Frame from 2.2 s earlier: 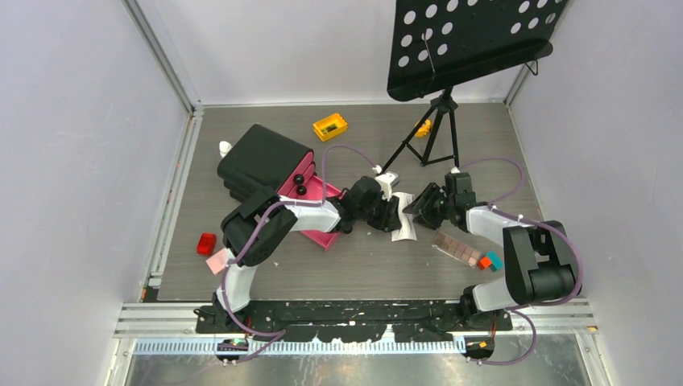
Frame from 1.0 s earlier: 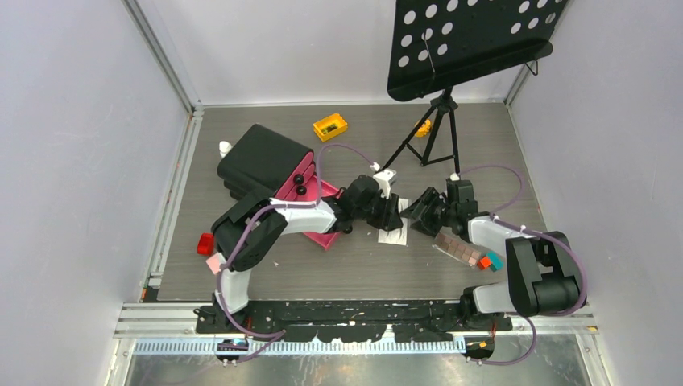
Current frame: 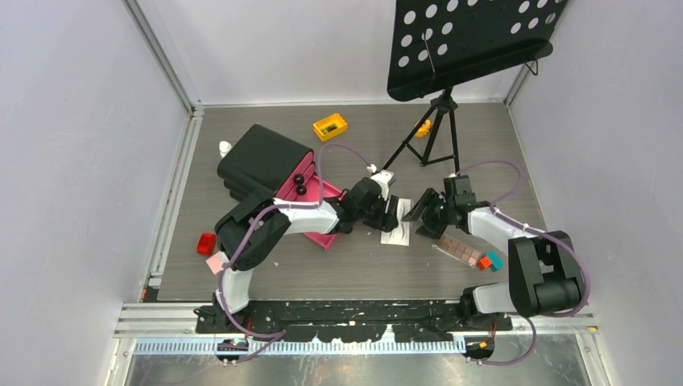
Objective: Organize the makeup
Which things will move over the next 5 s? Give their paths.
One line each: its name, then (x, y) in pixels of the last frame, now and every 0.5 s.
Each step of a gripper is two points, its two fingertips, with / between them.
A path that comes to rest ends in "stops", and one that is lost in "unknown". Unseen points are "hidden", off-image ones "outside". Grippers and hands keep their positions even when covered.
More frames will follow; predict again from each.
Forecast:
white eyebrow stencil card: (396, 222) (394, 217) (392, 216) (395, 219) (396, 223) (398, 228) (400, 229) (400, 229) (389, 210) (346, 188) (328, 190)
robot's left gripper: (382, 217)/(397, 223) (385, 218)/(400, 224) (386, 218)/(399, 223) (388, 220)/(396, 224) (389, 222)/(398, 226) (389, 229)/(397, 233) (393, 228)/(401, 231) (386, 223)/(404, 230) (361, 171)/(384, 184) (273, 171)/(305, 180) (245, 180)/(280, 190)
robot's right gripper: (403, 220)/(416, 231) (394, 213)/(404, 226) (391, 211)/(399, 224) (400, 219)/(410, 232) (405, 218)/(419, 231) (403, 213)/(416, 227) (405, 213)/(409, 218) (409, 214)/(409, 214) (406, 198)/(406, 198) (347, 175)/(347, 175) (327, 176)/(327, 176)

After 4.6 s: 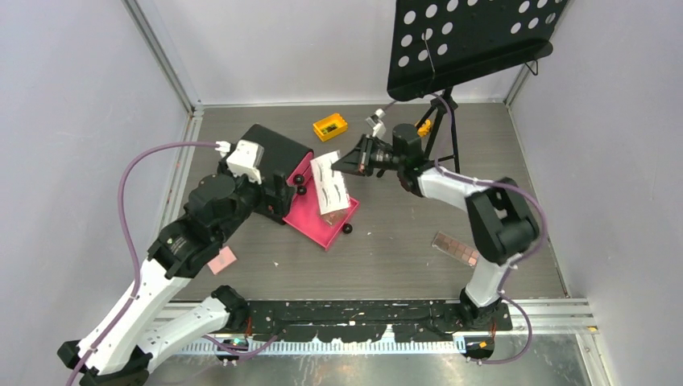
white eyebrow stencil card: (330, 182) (327, 194) (324, 205) (322, 214) (322, 210) (317, 212) stops
robot's left gripper: (260, 176)/(294, 185) (243, 181)/(278, 190) (244, 182)/(279, 191) (245, 182)/(280, 192) (247, 182)/(281, 192) (249, 182)/(283, 192) (250, 182)/(284, 193) (255, 182)/(288, 193) (264, 183)/(297, 197) (275, 185)/(306, 201) (281, 186)/(310, 204)
robot's right gripper: (332, 168)/(332, 168) (332, 183)/(332, 183) (327, 198)/(327, 198) (317, 199)/(317, 199) (315, 199)/(318, 198) (320, 204)/(328, 200) (318, 204)/(327, 200) (359, 208)/(379, 201) (403, 227)/(425, 214) (426, 238)/(442, 218) (437, 252)/(450, 232)

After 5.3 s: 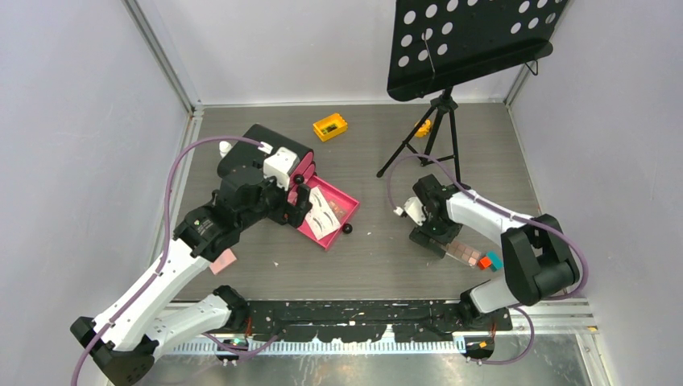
long brown eyeshadow palette: (457, 248) (456, 249) (449, 248) (408, 227) (351, 213) (333, 216) (321, 220) (318, 223) stops
robot's left gripper: (282, 186)/(311, 204) (284, 187)/(312, 205) (283, 187)/(311, 204) (274, 184)/(304, 200) (263, 184)/(295, 199) (256, 184)/(289, 198) (255, 185)/(289, 199) (254, 186)/(288, 200) (249, 184)/(284, 196) stops
robot's right gripper: (441, 255)/(454, 234) (443, 257)/(455, 239) (439, 252)/(448, 239) (403, 231)/(412, 218) (333, 208)/(342, 195) (311, 213)/(320, 200) (310, 223)/(319, 210) (306, 225)/(321, 205) (316, 198)/(337, 182) (319, 212)/(339, 200) (313, 207)/(333, 196)

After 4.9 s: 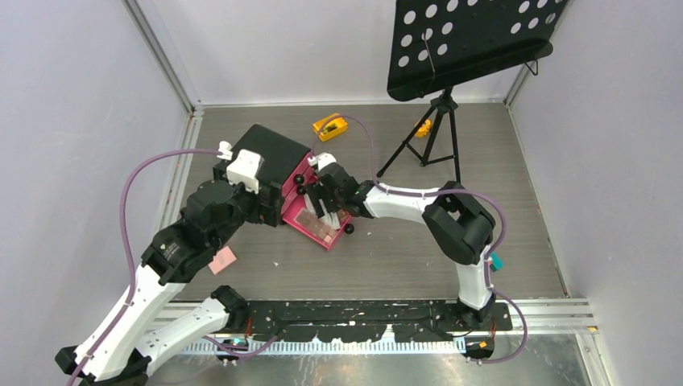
robot's left gripper: (248, 184)/(284, 196) (250, 184)/(285, 196) (250, 184)/(285, 196) (242, 168)/(280, 179) (221, 150)/(264, 161) (203, 163)/(246, 174) (202, 171)/(245, 183) (195, 176)/(239, 186) (197, 177)/(240, 187) stops
robot's right gripper: (316, 207)/(336, 196) (308, 210)/(326, 198) (309, 206)/(329, 192) (325, 189)/(350, 175) (280, 233)/(302, 210) (230, 251)/(251, 230) (224, 264)/(245, 246) (216, 266)/(235, 248) (194, 275)/(202, 267) (192, 277)/(194, 276) (199, 266)/(199, 266)

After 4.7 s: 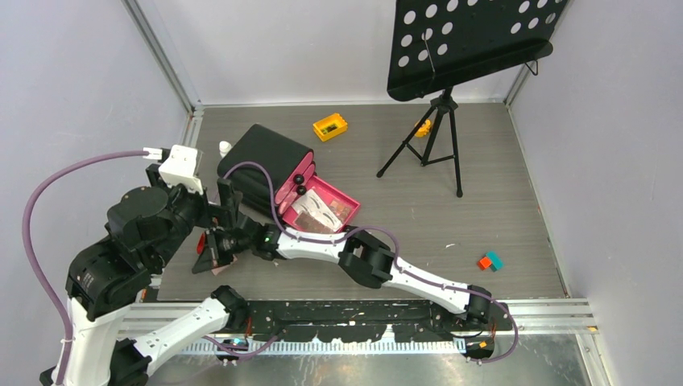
robot's left gripper: (199, 181)/(242, 190) (202, 182)/(244, 192) (204, 183)/(246, 193) (205, 183)/(247, 192) (195, 183)/(238, 183) (202, 215)/(238, 202) (211, 256)/(233, 230) (206, 263)/(223, 236) (203, 265)/(219, 239) (208, 262)/(221, 241) (224, 248)/(228, 241)
robot's right gripper: (195, 271)/(195, 271) (208, 264)/(208, 264) (220, 256)/(220, 256) (245, 251)/(245, 251) (272, 264)/(272, 264) (306, 244)/(306, 244) (329, 241)/(329, 241) (327, 249)/(327, 249) (322, 249)/(322, 249) (318, 245)/(318, 245) (322, 233)/(322, 233)

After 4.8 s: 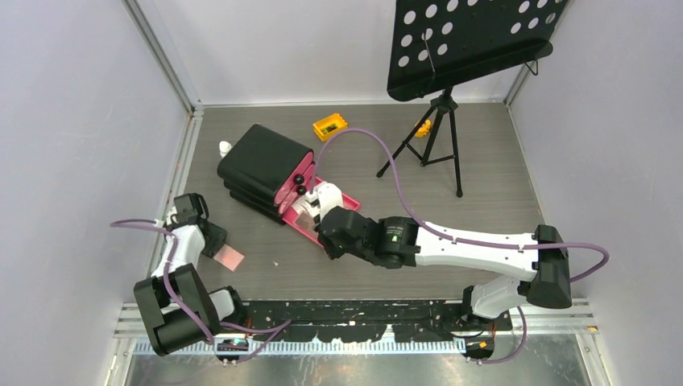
pink square compact: (228, 257) (232, 260) (235, 263) (240, 260) (246, 257) (247, 256) (247, 256) (255, 248) hidden hidden (320, 206)
robot's left gripper: (217, 250)/(222, 241) (247, 247)/(252, 241) (219, 248)/(243, 226) (226, 270)/(248, 245) (239, 267)/(255, 248) (239, 266)/(256, 246) (240, 264)/(252, 251) (251, 247)/(266, 237) (309, 200)/(326, 204) (317, 190)/(333, 195) (312, 205)/(327, 211)
robot's right gripper: (321, 237)/(321, 237) (329, 227)/(329, 227) (335, 224)/(335, 224) (336, 225)/(336, 225) (335, 227)/(335, 227) (337, 225)/(337, 225) (345, 221)/(345, 221) (353, 215)/(353, 215) (370, 228)/(370, 228) (379, 238)/(379, 238) (382, 236)/(382, 236)

